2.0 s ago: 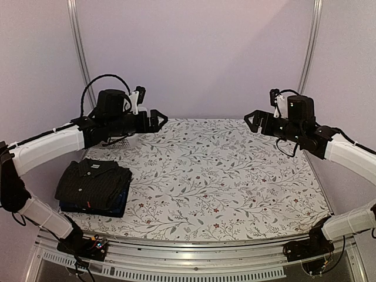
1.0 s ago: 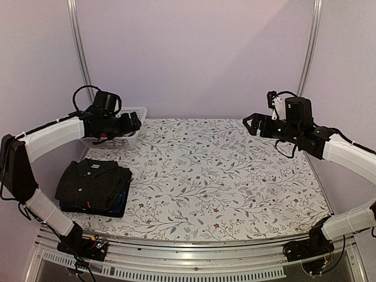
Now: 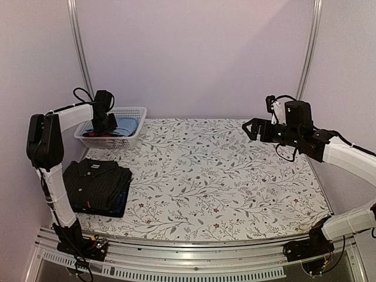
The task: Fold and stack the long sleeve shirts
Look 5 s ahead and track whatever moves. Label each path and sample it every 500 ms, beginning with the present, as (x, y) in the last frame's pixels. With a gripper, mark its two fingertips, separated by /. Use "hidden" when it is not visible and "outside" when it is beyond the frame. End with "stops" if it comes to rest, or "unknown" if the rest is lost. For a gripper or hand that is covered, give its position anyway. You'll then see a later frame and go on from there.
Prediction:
light blue long sleeve shirt: (115, 126) (113, 126) (111, 117) (121, 103) (167, 130) (213, 167) (224, 176) (222, 177) (217, 178) (209, 174) (208, 170)
robot's left gripper: (104, 131)/(111, 129) (107, 120)/(107, 120) (109, 102)/(109, 102) (121, 75)/(121, 75) (190, 89)/(194, 91) (194, 137)/(206, 140) (189, 152)/(200, 152) (186, 164)/(196, 164) (191, 170)/(191, 170) (171, 163)/(171, 163) (190, 145)/(190, 145)
robot's right gripper: (243, 126)/(261, 128) (243, 126)/(262, 128) (243, 126)/(262, 128) (243, 126)/(262, 128) (244, 127)/(264, 129) (231, 143)/(251, 143) (217, 151)/(237, 151) (204, 168)/(223, 166) (214, 158)/(218, 157) (196, 118)/(207, 117) (190, 153)/(206, 150)

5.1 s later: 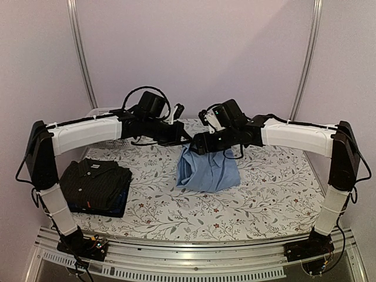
light blue long sleeve shirt: (207, 169) (198, 156) (190, 134) (216, 163) (216, 163) (216, 163) (216, 163) (216, 163) (212, 183) (209, 192) (209, 192)
robot's left gripper: (191, 141)/(191, 141) (187, 133)/(187, 133) (178, 113)/(178, 113) (198, 158)/(208, 159) (187, 152)/(198, 151) (184, 153)/(193, 152) (192, 152)/(192, 152) (191, 145)/(191, 145) (169, 224)/(169, 224) (172, 189)/(179, 189) (190, 157)/(199, 158)
robot's right gripper: (190, 148)/(205, 146) (197, 136)/(197, 136) (218, 115)/(218, 115) (235, 123)/(243, 124) (230, 146)/(244, 146) (233, 162)/(248, 163) (235, 164)/(239, 165) (233, 155)/(233, 155) (234, 160)/(246, 161) (230, 173)/(242, 174) (230, 172)/(241, 173)

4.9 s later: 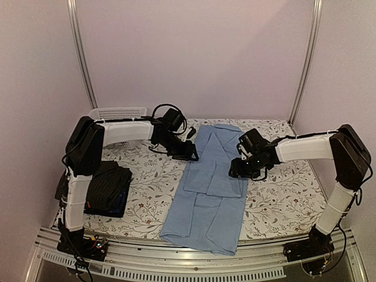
light blue long sleeve shirt: (209, 192) (209, 192) (209, 192) (209, 191) (211, 184) (215, 174) (214, 172) (211, 172) (211, 174) (211, 178) (210, 179)
robot's left gripper: (189, 159)/(197, 160) (189, 161)/(198, 161) (195, 163)/(198, 163) (196, 159)/(196, 159) (168, 118)/(168, 118) (122, 80)/(122, 80) (107, 73)/(107, 73) (113, 71)/(113, 71) (159, 96)/(159, 96) (186, 143)/(186, 143) (187, 151)/(187, 151)
robot's right gripper: (230, 173)/(242, 174) (228, 170)/(240, 171) (229, 172)/(241, 173) (232, 171)/(232, 171) (252, 144)/(252, 144) (295, 116)/(295, 116) (327, 93)/(327, 93) (327, 86)/(327, 86) (334, 79)/(335, 79) (279, 114)/(279, 114) (265, 162)/(265, 162)

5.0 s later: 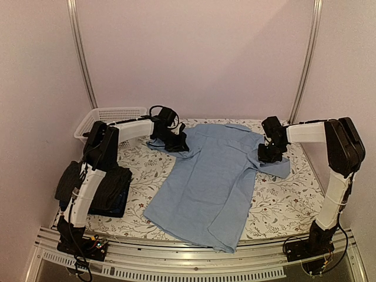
light blue long sleeve shirt: (210, 179) (206, 175) (199, 169) (199, 167) (199, 168) (199, 168) (207, 168) (209, 168) (210, 168) (211, 169) (212, 171)
robot's left gripper: (187, 150)/(187, 150) (173, 147)/(173, 147) (166, 143)/(166, 143) (167, 141)/(176, 136) (161, 118)/(176, 115) (181, 159)/(195, 159) (206, 198)/(220, 200) (217, 203)/(225, 204) (230, 209)/(232, 209) (237, 209)/(244, 211) (254, 212)/(262, 216)
robot's right gripper: (264, 160)/(264, 160) (279, 166)/(279, 166) (280, 153)/(281, 153) (285, 143)/(286, 143) (268, 148)/(269, 148) (270, 162)/(271, 163) (276, 157)/(277, 158) (280, 143)/(280, 143) (282, 133)/(282, 133) stops

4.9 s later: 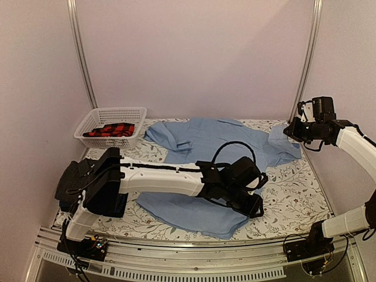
light blue long sleeve shirt: (212, 171) (213, 172) (213, 172) (213, 172) (213, 172) (212, 171) (210, 168) (205, 166) (201, 164) stops
robot's left gripper: (254, 211)/(262, 215) (254, 221)/(261, 224) (256, 220)/(263, 224) (254, 219)/(264, 225) (252, 224)/(260, 230) (250, 227)/(250, 227) (230, 206)/(230, 206) (206, 198)/(206, 198) (194, 196)/(194, 196) (190, 201)/(190, 201) (191, 204)/(191, 204)
robot's right gripper: (284, 131)/(284, 131) (286, 132)/(286, 132) (286, 132)/(286, 132) (287, 132)/(287, 132) (289, 131)/(289, 131) (287, 131)/(287, 131) (268, 110)/(269, 110) (231, 80)/(231, 80) (217, 74)/(217, 74) (201, 67)/(201, 67) (198, 61)/(198, 61)

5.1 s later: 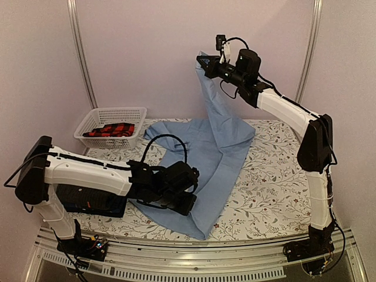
light blue long sleeve shirt: (199, 163) (198, 164) (195, 168) (193, 172) stops
robot's left gripper: (190, 205)/(190, 205) (189, 208)/(189, 208) (182, 215)/(187, 217) (175, 193)/(185, 196) (171, 157)/(181, 158) (175, 163)/(185, 164) (178, 172)/(188, 173) (172, 181)/(183, 181) (180, 188)/(186, 188) (189, 168)/(189, 168) (199, 198)/(199, 198)
robot's right gripper: (198, 58)/(198, 58) (192, 63)/(192, 63) (190, 75)/(190, 75) (196, 110)/(196, 110) (196, 148)/(196, 148) (203, 169)/(204, 169) (202, 164)/(214, 161) (205, 166)/(218, 163) (212, 148)/(226, 149) (224, 131)/(236, 134) (221, 129)/(236, 131)

